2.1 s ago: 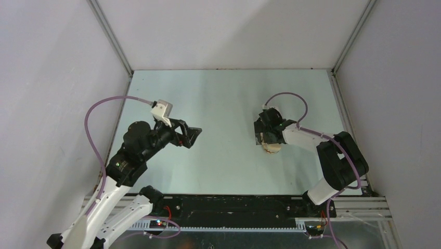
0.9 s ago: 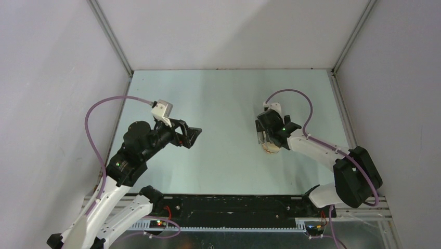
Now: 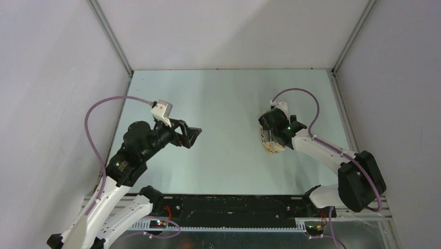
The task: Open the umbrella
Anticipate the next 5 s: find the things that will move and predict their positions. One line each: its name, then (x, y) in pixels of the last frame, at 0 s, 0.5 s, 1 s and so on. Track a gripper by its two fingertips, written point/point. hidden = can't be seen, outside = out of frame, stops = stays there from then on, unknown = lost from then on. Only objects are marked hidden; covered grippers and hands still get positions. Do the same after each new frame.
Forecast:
beige and black folding umbrella: (269, 133) (269, 133) (269, 133) (269, 133) (269, 133) (269, 133) (269, 132) (269, 131) (265, 128) (240, 132) (227, 152)
left gripper: (202, 129)/(189, 148) (201, 129)/(189, 148) (201, 129)/(189, 148) (202, 130)/(189, 148) (203, 130)/(189, 149) (203, 129)/(189, 148) (203, 129)/(189, 148) (203, 129)/(189, 148) (203, 130)/(190, 149) (208, 135)/(190, 153) (220, 147)/(201, 161)
right gripper: (266, 142)/(283, 140) (276, 137)/(293, 138) (284, 136)/(298, 137) (280, 135)/(295, 137) (262, 145)/(282, 145) (266, 145)/(283, 144) (266, 145)/(281, 143) (268, 142)/(279, 140) (265, 140)/(275, 137) (243, 145)/(251, 135) (236, 161)/(243, 149)

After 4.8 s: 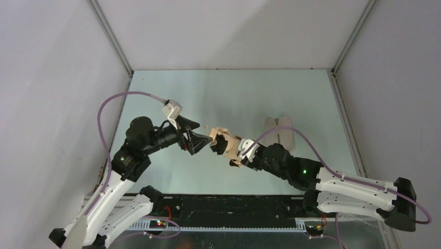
beige and black folding umbrella: (228, 145) (227, 159) (227, 159) (227, 160) (227, 160) (226, 161) (223, 146) (221, 138) (223, 134) (222, 130) (226, 131)
left gripper: (213, 139)/(192, 155) (226, 154)/(209, 166) (228, 162)/(212, 170) (229, 168)/(214, 173) (229, 167)/(214, 173) (229, 168)/(216, 172) (224, 152)/(215, 158) (223, 145)/(216, 149) (224, 143)/(217, 146) (223, 141)/(217, 141) (225, 143)/(219, 141)
right gripper: (233, 158)/(241, 146) (238, 164)/(244, 153) (240, 165)/(243, 153) (240, 166)/(243, 154) (240, 166)/(243, 154) (241, 168)/(242, 155) (246, 153)/(261, 134) (234, 146)/(248, 129) (229, 139)/(242, 127) (233, 137)/(244, 126) (228, 142)/(243, 128)

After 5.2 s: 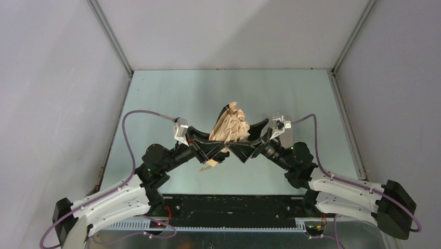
beige and black folding umbrella: (227, 131) (231, 133) (231, 135) (241, 130) (249, 130) (252, 131) (253, 128) (260, 118) (269, 106) (273, 99) (271, 103)
left gripper: (225, 144)/(220, 142) (227, 145)/(222, 142) (231, 146)/(225, 144) (230, 160)/(221, 140) (232, 162)/(224, 145) (234, 157)/(229, 151) (232, 156)/(228, 150) (229, 155)/(224, 147) (226, 153)/(218, 144) (227, 150)/(218, 140) (236, 144)/(228, 134)
right gripper: (225, 144)/(242, 129) (225, 144)/(243, 129) (226, 140)/(243, 131) (235, 135)/(253, 127) (245, 134)/(264, 127) (245, 136)/(265, 128) (247, 130)/(267, 125) (256, 120)/(274, 116) (266, 107)/(284, 105) (271, 100)/(288, 99) (269, 104)/(286, 103)

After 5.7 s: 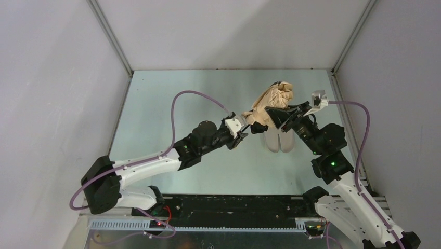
beige and black folding umbrella: (269, 108) (270, 100) (274, 89) (276, 88) (270, 101) (253, 119) (240, 130) (236, 124) (234, 118) (236, 117) (241, 118)
left gripper: (247, 135)/(241, 127) (238, 145)/(233, 141) (235, 150)/(230, 145) (237, 150)/(231, 143) (243, 147)/(229, 131) (243, 151)/(231, 133) (243, 150)/(231, 133) (240, 141)/(231, 132) (238, 133)/(232, 129) (240, 136)/(231, 127) (242, 150)/(225, 130)
right gripper: (265, 108)/(282, 107) (267, 99)/(283, 97) (273, 85)/(290, 84) (275, 84)/(292, 83) (269, 100)/(289, 97) (252, 120)/(269, 110) (239, 133)/(255, 118) (241, 125)/(256, 111) (244, 122)/(254, 106) (249, 122)/(253, 106) (255, 119)/(259, 104)

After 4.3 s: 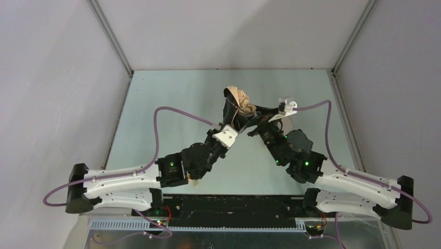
beige and black folding umbrella: (234, 116) (238, 117) (247, 119) (246, 135) (245, 139) (245, 139) (246, 140) (247, 140) (247, 140) (248, 143) (248, 146)
left gripper: (240, 129)/(234, 125) (241, 144)/(228, 129) (240, 158)/(224, 136) (237, 162)/(229, 143) (233, 150)/(229, 137) (237, 144)/(234, 136) (238, 141)/(236, 136) (239, 138)/(237, 135) (238, 136)/(235, 133) (235, 132)/(232, 128) (232, 136)/(227, 126)
right gripper: (247, 124)/(251, 107) (252, 120)/(257, 105) (262, 119)/(266, 104) (262, 122)/(265, 113) (261, 126)/(264, 117) (261, 126)/(264, 117) (261, 127)/(265, 118) (262, 129)/(265, 120) (261, 128)/(265, 119) (261, 131)/(265, 121) (262, 133)/(265, 123)

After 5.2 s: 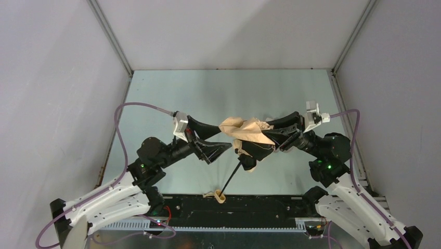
beige and black folding umbrella: (248, 144) (248, 143) (247, 142) (247, 140) (247, 138) (247, 139) (247, 147) (250, 137) (255, 125) (256, 121) (256, 121)
left gripper: (232, 144)/(225, 129) (235, 145)/(229, 132) (237, 143)/(234, 135) (240, 140)/(238, 137) (241, 136)/(239, 133) (240, 132)/(238, 128) (235, 131)/(233, 125) (231, 145)/(225, 134) (230, 159)/(219, 146) (237, 157)/(227, 148) (246, 149)/(242, 144)
right gripper: (261, 131)/(265, 122) (261, 131)/(265, 122) (261, 130)/(265, 121) (260, 129)/(265, 120) (260, 127)/(265, 119) (260, 129)/(265, 120) (261, 136)/(265, 127) (266, 130)/(269, 119) (270, 122)/(273, 109) (270, 119)/(273, 105) (269, 119)/(273, 105)

